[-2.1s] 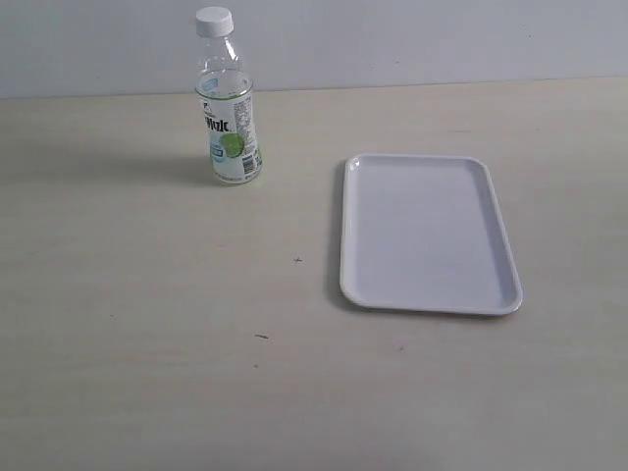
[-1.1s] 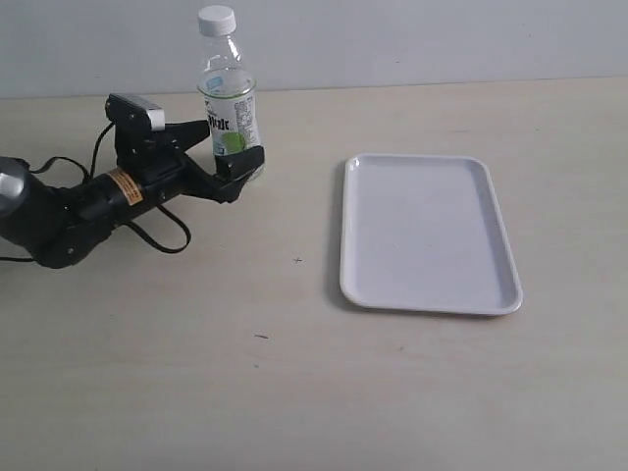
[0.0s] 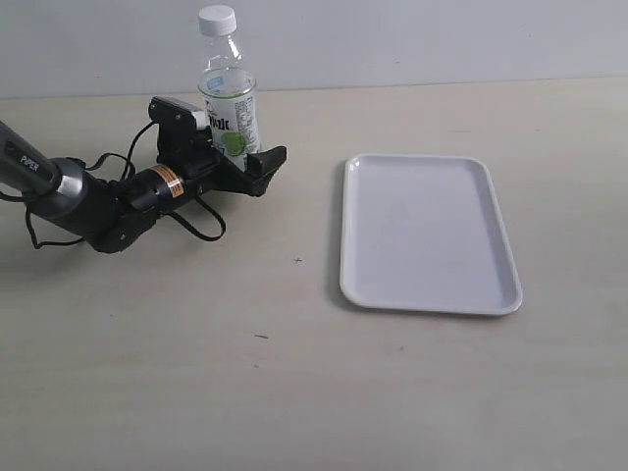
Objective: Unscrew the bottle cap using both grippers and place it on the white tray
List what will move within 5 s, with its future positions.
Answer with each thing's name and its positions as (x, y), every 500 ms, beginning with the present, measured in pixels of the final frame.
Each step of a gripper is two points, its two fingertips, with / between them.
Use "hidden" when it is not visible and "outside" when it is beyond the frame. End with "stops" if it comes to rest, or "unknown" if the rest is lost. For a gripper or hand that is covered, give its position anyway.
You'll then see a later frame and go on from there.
clear plastic bottle: (231, 107) (231, 107) (235, 109) (247, 116) (253, 121) (258, 123) (260, 125) (263, 127) stops
white bottle cap: (217, 21) (217, 21) (225, 23) (245, 32) (255, 41) (263, 46) (268, 50) (273, 54) (276, 56) (279, 58) (282, 60)
robot's left gripper: (235, 128)/(288, 150) (234, 133)/(285, 155) (241, 137)/(278, 153) (250, 138)/(286, 162) (256, 143)/(290, 171) (257, 141)/(290, 172) (260, 141)/(291, 174) stops
robot's right gripper: outside outside outside outside outside outside outside (385, 44)/(388, 44) (288, 39)/(344, 29) (238, 36)/(294, 19) (249, 62)/(300, 42)

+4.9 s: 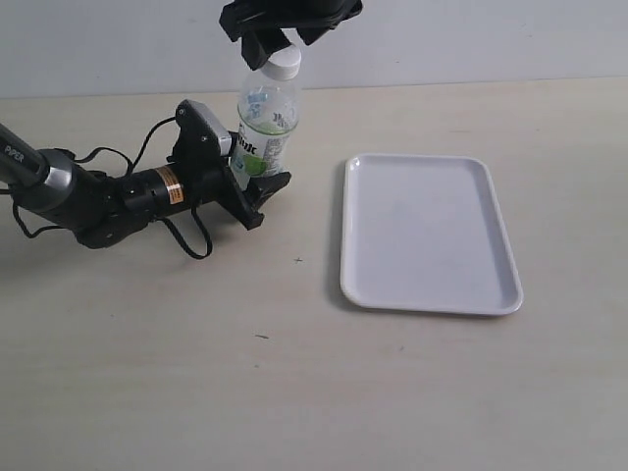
robot's right gripper: (247, 60)/(300, 40) (254, 71)/(304, 52) (258, 70)/(303, 52) (262, 70)/(301, 54) (263, 78)/(300, 62) (264, 69)/(302, 53) (266, 70)/(300, 53) (271, 76)/(293, 47) (284, 65)/(282, 52) (274, 78)/(268, 44) (256, 51)/(304, 16)

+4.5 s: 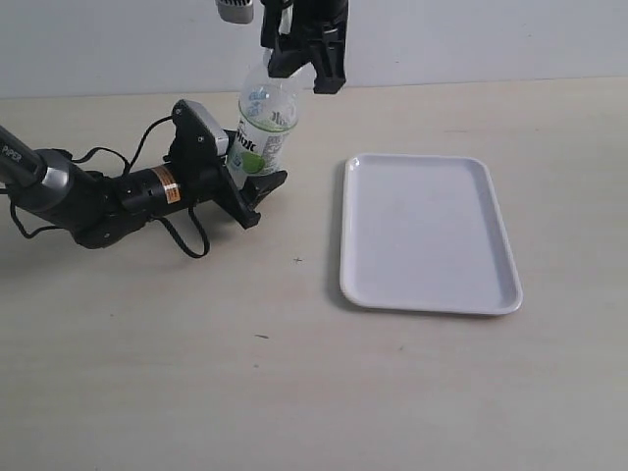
robot's right gripper: (274, 78)/(268, 44) (256, 51)/(304, 16) (257, 59)/(315, 45) (257, 62)/(312, 52) (258, 60)/(298, 56) (255, 64)/(292, 52) (261, 77)/(276, 44) (273, 83)/(265, 43) (283, 84)/(262, 43) (282, 89)/(262, 29) (254, 81)/(284, 37)

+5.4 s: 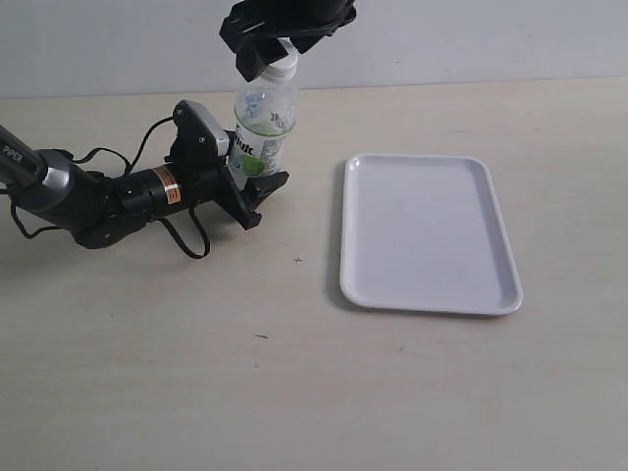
robot's right gripper: (242, 71)/(293, 48) (247, 76)/(295, 59) (253, 72)/(289, 60) (266, 79)/(290, 52) (279, 87)/(273, 47) (288, 83)/(265, 43) (288, 82)/(258, 29) (245, 86)/(265, 25) (238, 72)/(292, 39) (244, 66)/(289, 44) (251, 63)/(284, 47)

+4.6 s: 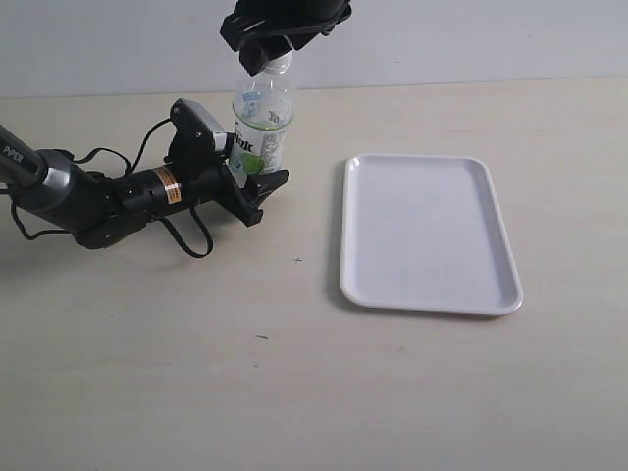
clear plastic bottle: (261, 124) (260, 124) (258, 124) (258, 124) (257, 124) (253, 120) stops
white bottle cap: (273, 52) (271, 52) (265, 52) (262, 50) (262, 51) (229, 14) (344, 1) (393, 101) (414, 138) (416, 170) (413, 189)
robot's right gripper: (245, 65)/(288, 44) (251, 63)/(284, 47) (257, 71)/(274, 39) (268, 73)/(260, 32) (276, 70)/(249, 31) (251, 47)/(224, 1) (342, 6)/outside (367, 131)/(398, 107) (407, 163)/(441, 146) (386, 190)/(418, 176) (388, 204)/(419, 189)

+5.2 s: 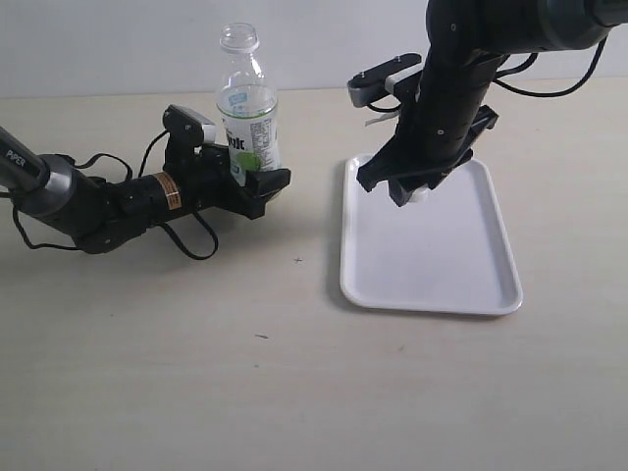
white bottle cap: (414, 189) (414, 189) (417, 188) (418, 186) (417, 184) (415, 196) (411, 205) stops
robot's left gripper: (262, 152)/(294, 173) (261, 149)/(301, 178) (246, 150)/(286, 181) (244, 160)/(283, 191) (220, 182)/(243, 200) (239, 185)/(240, 185) (241, 183)/(241, 183) (240, 179)/(241, 179) (192, 137)/(192, 137) (77, 112)/(77, 112) outside
robot's right gripper: (388, 205)/(419, 189) (388, 205)/(418, 189) (391, 204)/(421, 187) (394, 202)/(423, 185) (394, 193)/(422, 176) (390, 210)/(419, 195) (390, 218)/(418, 204) (379, 223)/(428, 199) (395, 185)/(443, 162) (418, 185)/(468, 162) (455, 169)/(515, 146)

